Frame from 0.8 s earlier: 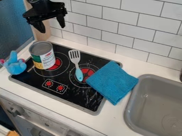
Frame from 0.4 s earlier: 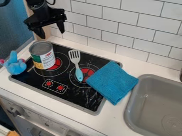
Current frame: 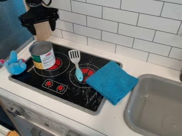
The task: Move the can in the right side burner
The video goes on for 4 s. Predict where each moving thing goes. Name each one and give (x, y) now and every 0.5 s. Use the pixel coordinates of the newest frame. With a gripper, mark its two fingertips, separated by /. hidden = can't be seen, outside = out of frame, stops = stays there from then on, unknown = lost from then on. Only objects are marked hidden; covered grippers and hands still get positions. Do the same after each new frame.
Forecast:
tin can: (42, 55) (42, 55) (43, 57) (44, 61) (45, 65) (60, 68) (71, 80) (71, 86) (71, 89)
spatula with blue handle: (76, 65) (76, 65) (76, 65) (76, 65) (76, 65) (76, 65) (81, 64) stops
black robot gripper: (34, 35)/(53, 31) (27, 37)/(45, 34) (23, 43)/(42, 40) (27, 53)/(46, 48) (31, 63)/(50, 57) (46, 65)/(65, 58) (56, 73)/(77, 68) (57, 80)/(78, 74) (57, 84)/(78, 77)

